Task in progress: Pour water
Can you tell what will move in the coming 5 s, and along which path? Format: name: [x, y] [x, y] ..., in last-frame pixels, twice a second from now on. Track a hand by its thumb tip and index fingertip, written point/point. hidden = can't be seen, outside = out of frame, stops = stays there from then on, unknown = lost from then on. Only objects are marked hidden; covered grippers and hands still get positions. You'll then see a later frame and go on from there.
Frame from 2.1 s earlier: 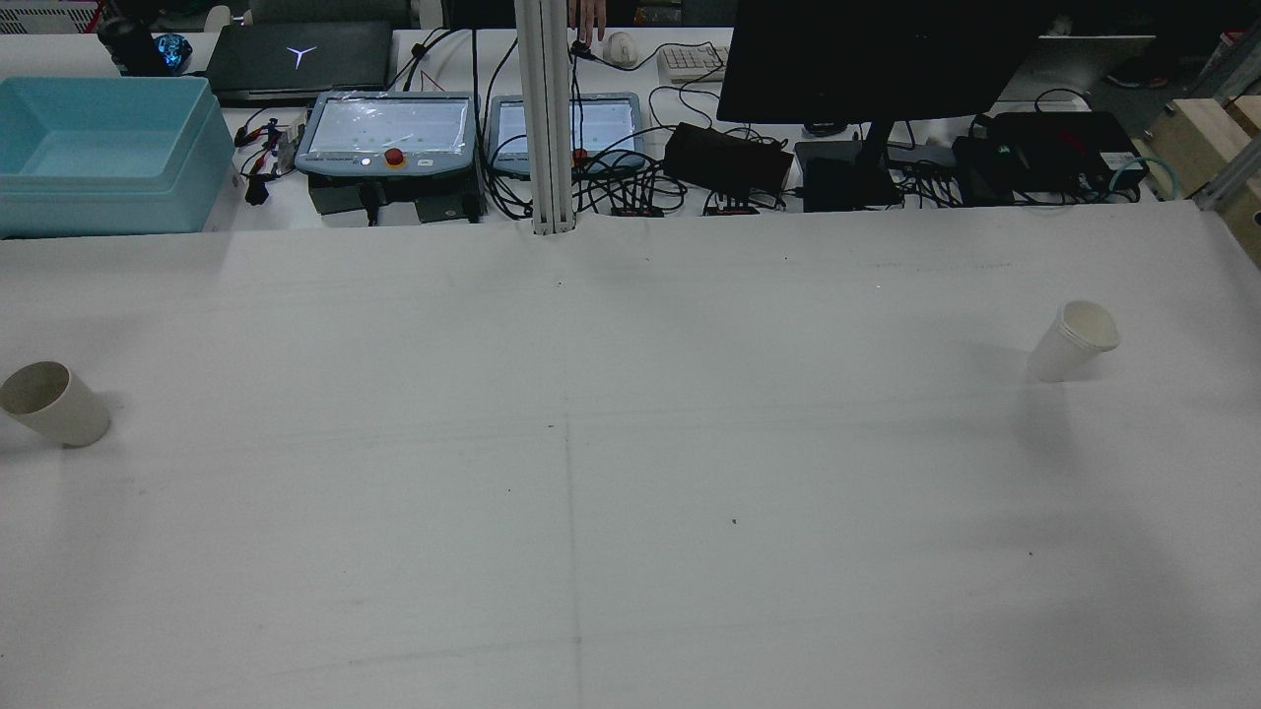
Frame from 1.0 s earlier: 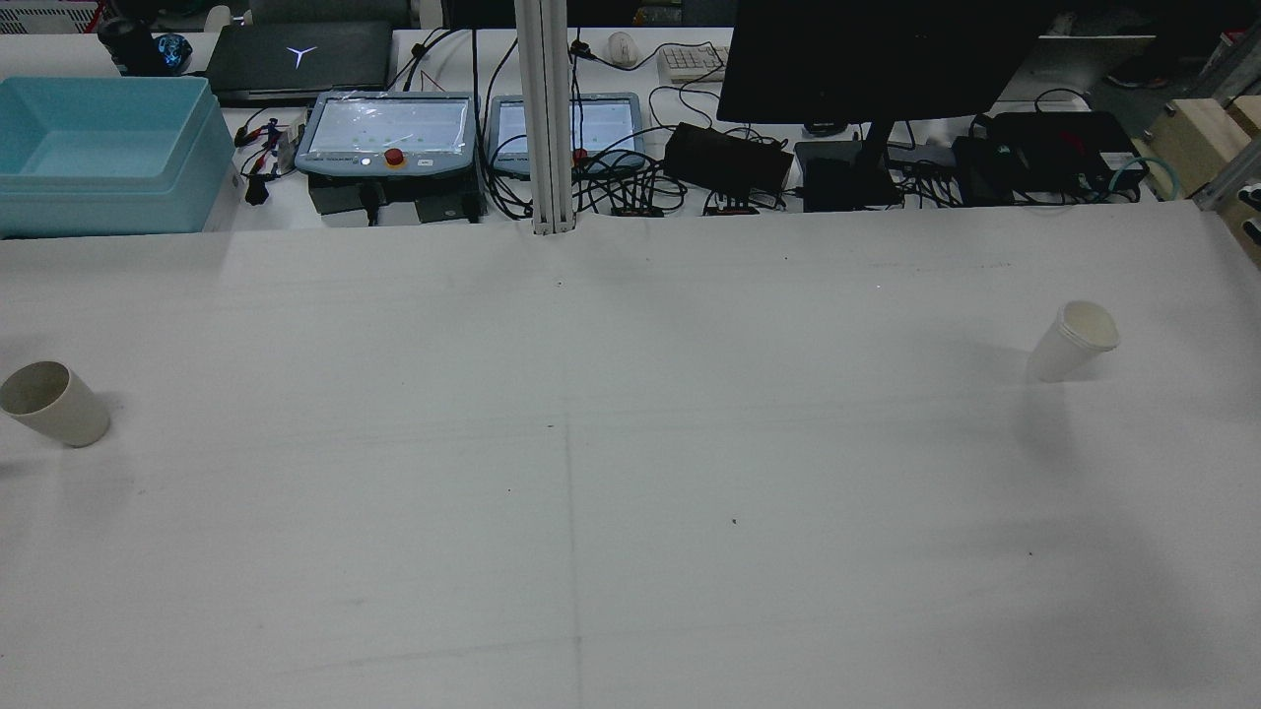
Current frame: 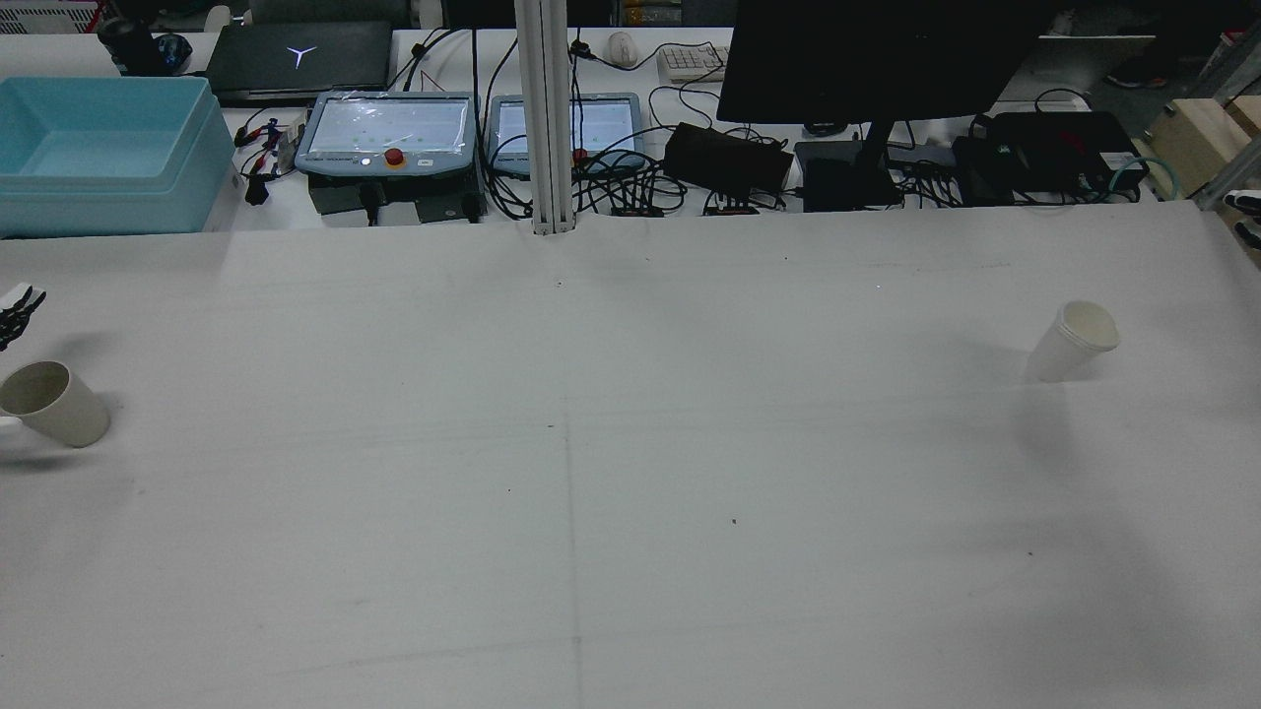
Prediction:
beige paper cup: [55, 404] [55, 404] [55, 404] [55, 403] [57, 400] [64, 403] [71, 412] [78, 407] [84, 394] [88, 374] [73, 369]
left robot hand: [22, 420]/[30, 284] [18, 428]/[30, 292] [42, 431]/[55, 296] [64, 433]/[78, 299] [73, 429]/[89, 299] [84, 429]/[97, 363] [81, 444]/[85, 371] [84, 437]/[86, 364] [89, 423]/[93, 350] [92, 401]/[97, 329] [76, 395]/[80, 324]
right robot hand: [1259, 274]/[1229, 191] [1259, 274]/[1226, 193] [1259, 273]/[1228, 191] [1259, 272]/[1229, 189] [1259, 272]/[1229, 189] [1259, 271]/[1230, 188] [1259, 264]/[1234, 183] outside outside outside [1182, 350]/[1165, 275]

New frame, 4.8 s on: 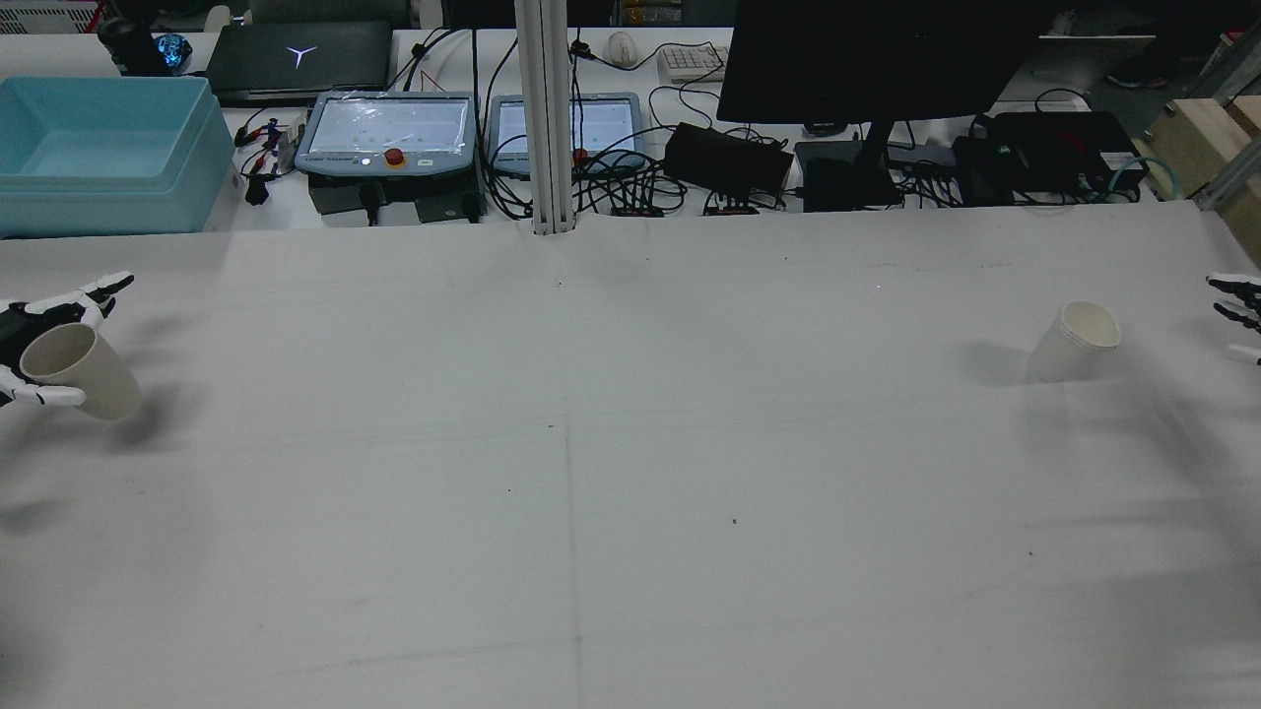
beige paper cup: [81, 370] [64, 368] [57, 368] [47, 369] [39, 370] [59, 355] [122, 321] [209, 320] [296, 319] [361, 326] [404, 335]
white stacked paper cup: [1072, 341] [1072, 341] [1074, 339] [1084, 332] [1092, 327] [1166, 296] [1209, 218] [1169, 160] [1130, 102] [938, 142] [815, 182]
left robot hand: [85, 396]/[89, 325] [66, 394]/[70, 323] [61, 396]/[65, 325] [50, 397]/[54, 325] [41, 398]/[45, 325] [64, 383]/[67, 310] [130, 349]/[132, 276] [217, 350]/[219, 275] [304, 350]/[306, 274] [373, 357]/[375, 279] [415, 369]/[418, 290]
right robot hand: [1229, 347]/[1208, 276] [1130, 354]/[1119, 275] [1093, 363]/[1085, 286] [1072, 356]/[1073, 289] [1056, 351]/[1064, 291] [1116, 314]/[1129, 256] [1153, 243]/[1171, 179] [1109, 192]/[1130, 124] [1066, 141]/[1089, 69] [881, 174]/[905, 107] [767, 212]/[785, 149]

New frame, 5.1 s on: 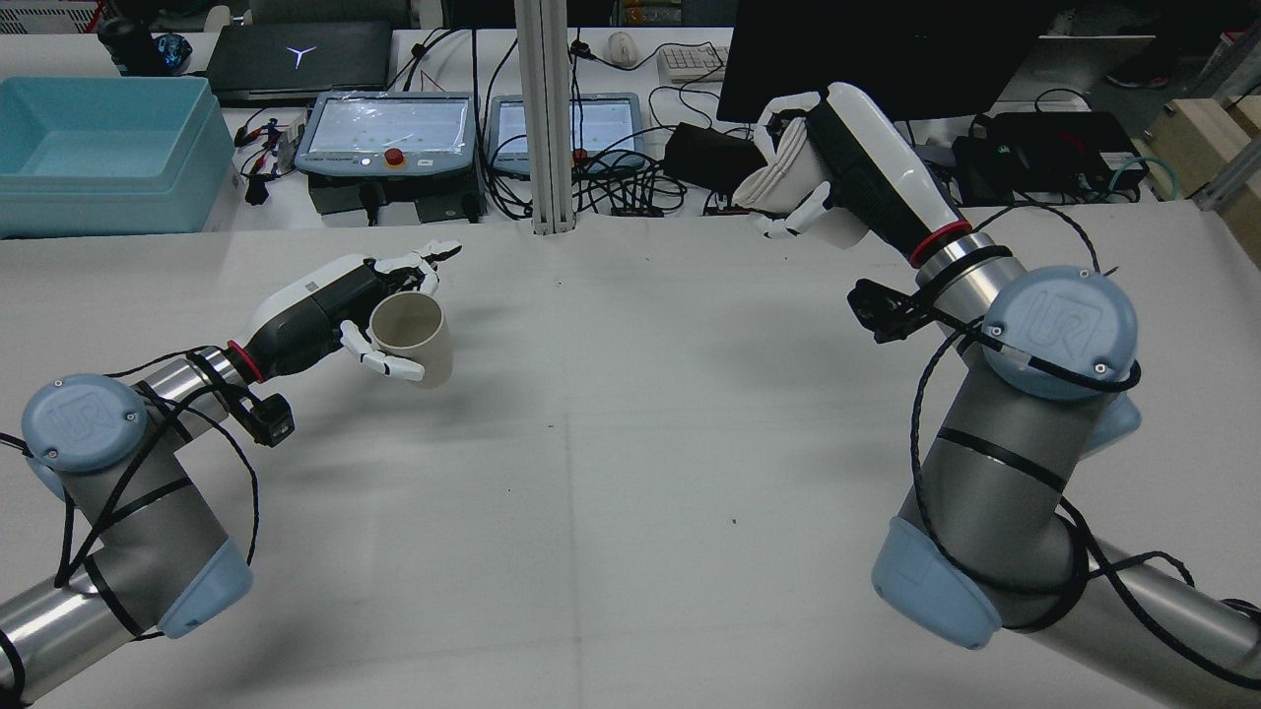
beige paper cup: [412, 337] [506, 383] [526, 390] [476, 371] [411, 358] [291, 366] [191, 376] [166, 392] [150, 406] [140, 414] [140, 412]
white stacked paper cup: [800, 187] [733, 251] [711, 264] [851, 221] [985, 195] [1100, 229] [1185, 262] [1165, 286] [1153, 289] [1144, 291] [1142, 290]
left robot hand: [422, 372]/[426, 293] [517, 420]/[521, 338] [538, 427]/[542, 347] [488, 406]/[491, 327] [423, 391]/[424, 313] [302, 396]/[302, 321] [203, 403]/[201, 331] [178, 417]/[176, 348] [162, 434]/[160, 363] [151, 443]/[154, 375] [137, 440]/[157, 366]
right robot hand: [755, 219]/[770, 156] [689, 282]/[699, 223] [666, 297]/[672, 240] [798, 252]/[812, 190] [927, 221]/[947, 158] [1047, 238]/[1066, 184] [1137, 258]/[1155, 207] [1122, 282]/[1137, 217] [1109, 284]/[1125, 220] [1101, 286]/[1116, 223] [1102, 288]/[1113, 221]

